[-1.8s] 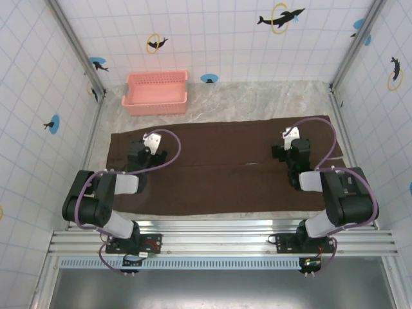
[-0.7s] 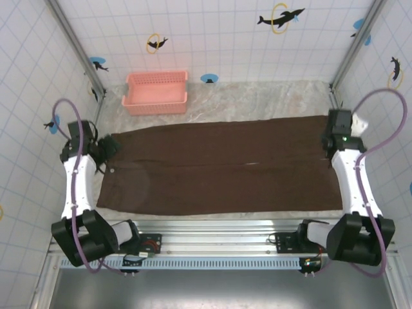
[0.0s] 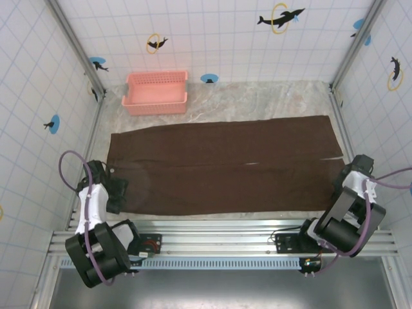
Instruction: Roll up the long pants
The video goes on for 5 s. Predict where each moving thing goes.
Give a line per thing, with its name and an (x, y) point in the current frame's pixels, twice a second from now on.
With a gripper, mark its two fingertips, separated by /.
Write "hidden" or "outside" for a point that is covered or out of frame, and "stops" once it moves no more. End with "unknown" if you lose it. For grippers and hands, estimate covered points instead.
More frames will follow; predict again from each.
brown long pants: (223, 166) (223, 166) (223, 166) (223, 166) (223, 165) (223, 157) (221, 149) (219, 144) stops
robot's left gripper: (119, 207)/(125, 188) (121, 207)/(125, 189) (121, 206)/(123, 193) (120, 206)/(121, 194) (119, 202)/(119, 202) (111, 194)/(111, 194) (108, 165)/(108, 165) (112, 131)/(112, 131) (115, 129)/(116, 129) (105, 127)/(116, 113) (101, 131)/(114, 117)
robot's right gripper: (338, 189)/(342, 207) (339, 192)/(342, 208) (341, 201)/(341, 202) (338, 201)/(338, 201) (337, 200)/(337, 200) (344, 178)/(344, 179) (344, 149)/(344, 150) (338, 127)/(338, 127) (330, 123)/(330, 123) (330, 104)/(340, 119) (327, 118)/(340, 132)

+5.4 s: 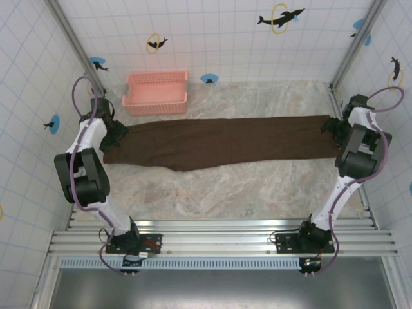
brown long pants: (220, 142) (221, 143) (223, 144) (229, 148) (237, 152) (229, 152) (216, 151) (211, 151) (209, 150) stops
robot's left gripper: (108, 148)/(122, 134) (110, 150)/(123, 136) (107, 149)/(121, 135) (107, 147)/(122, 135) (108, 147)/(124, 135) (110, 147)/(125, 135) (111, 145)/(126, 133) (111, 145)/(126, 133) (113, 145)/(127, 133) (114, 145)/(129, 133) (122, 145)/(136, 133)
robot's right gripper: (323, 133)/(337, 145) (326, 142)/(327, 144) (334, 130)/(334, 130) (348, 137)/(348, 137) (370, 136)/(370, 136) (283, 112)/(283, 112) (212, 105)/(213, 105) (199, 105)/(199, 105) (184, 112)/(185, 112) (172, 125)/(174, 123) (165, 128)/(184, 116)

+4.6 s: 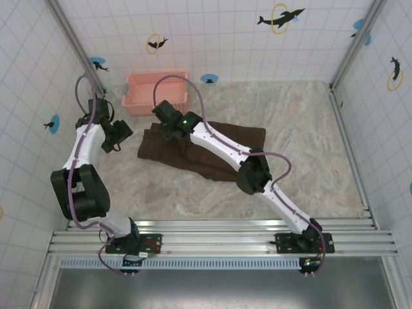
brown long pants: (208, 149) (207, 149) (207, 149) (207, 149) (207, 149) (207, 149) (206, 148) (208, 147) (225, 150) (242, 153) (250, 155)
robot's left gripper: (114, 145)/(129, 133) (129, 144)/(143, 132) (156, 132)/(168, 119) (167, 129)/(179, 117) (164, 134)/(176, 124) (171, 134)/(172, 133) (176, 124)/(177, 123) (180, 115)/(180, 115) (181, 119)/(181, 119) (180, 138)/(185, 137) (150, 147)/(167, 141)
robot's right gripper: (165, 128)/(174, 123) (180, 124)/(201, 113) (241, 145)/(263, 141) (254, 147)/(276, 146) (259, 145)/(282, 145) (260, 146)/(282, 147) (254, 156)/(275, 157) (255, 154)/(256, 154) (270, 151)/(271, 151) (286, 152)/(287, 152) (300, 155)/(301, 156)

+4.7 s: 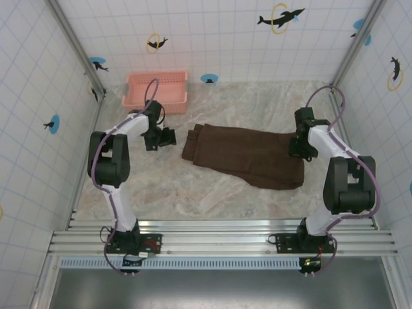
brown long pants: (249, 154) (250, 155) (251, 156) (253, 156) (263, 153) (268, 134) (268, 134) (267, 134) (265, 134) (243, 140) (243, 140)
pink plastic basket: (156, 93) (156, 93) (156, 93) (156, 93) (156, 93) (156, 93) (144, 96) (136, 97) stops
robot's left gripper: (158, 149)/(175, 144) (160, 141)/(177, 135) (178, 139)/(194, 132) (187, 154)/(202, 143) (202, 149)/(216, 139) (214, 103)/(225, 93) (201, 115)/(215, 105) (210, 150)/(226, 143) (197, 163)/(214, 156) (196, 174)/(213, 166) (208, 188)/(224, 178)
robot's right gripper: (299, 155)/(300, 155) (300, 155)/(301, 155) (291, 159)/(315, 163) (295, 137)/(320, 141) (294, 136)/(318, 139) (299, 137)/(326, 141) (306, 148)/(331, 155) (299, 142)/(319, 151) (286, 145)/(306, 154) (253, 172)/(274, 178) (267, 158)/(289, 164)

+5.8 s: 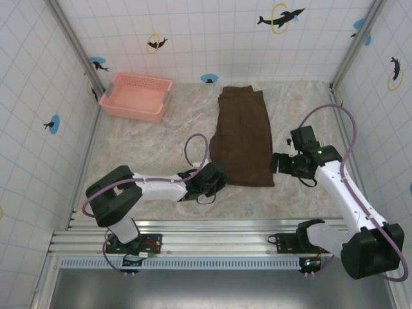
brown long pants: (242, 140) (237, 141) (234, 142) (233, 142) (232, 142) (231, 142) (230, 142) stops
robot's left gripper: (224, 180)/(224, 180) (210, 180)/(210, 180) (202, 174)/(203, 174) (199, 173)/(199, 172) (199, 169)/(199, 169) (193, 168)/(194, 168) (191, 169)/(192, 168) (190, 167)/(190, 167) (190, 167)/(191, 167) (191, 166)/(191, 166) (186, 168)/(193, 164)
robot's right gripper: (270, 167)/(294, 171) (250, 185)/(272, 174) (239, 200)/(255, 183) (234, 202)/(249, 186) (231, 196)/(242, 182) (239, 191)/(239, 191) (235, 186)/(236, 186) (228, 190)/(237, 178) (220, 194)/(229, 182) (226, 189)/(232, 182) (226, 187)/(227, 186)

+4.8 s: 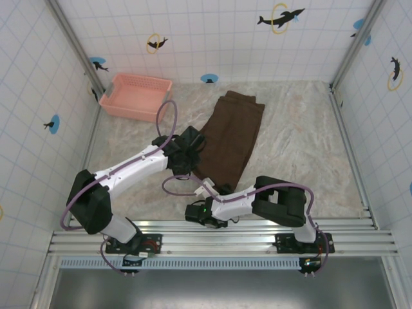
brown long pants: (229, 142) (226, 140) (228, 137) (227, 136) (227, 135) (227, 134) (227, 134) (229, 133) (235, 131) (230, 132) (223, 135)
robot's left gripper: (191, 166)/(191, 166) (173, 170)/(193, 157) (171, 173)/(189, 159) (179, 176)/(191, 160) (187, 173)/(195, 157) (191, 170)/(197, 155) (197, 164)/(197, 163) (200, 165)/(201, 164) (205, 165)/(206, 165) (195, 165)/(195, 165) (181, 163)/(182, 163)
robot's right gripper: (227, 185)/(228, 184) (226, 185)/(226, 184) (225, 178)/(226, 177) (222, 179)/(223, 178) (223, 176)/(224, 176) (224, 176)/(225, 175) (225, 176)/(226, 176) (224, 175)/(239, 160) (231, 187)/(246, 168) (226, 183)/(237, 163) (205, 185)/(211, 166)

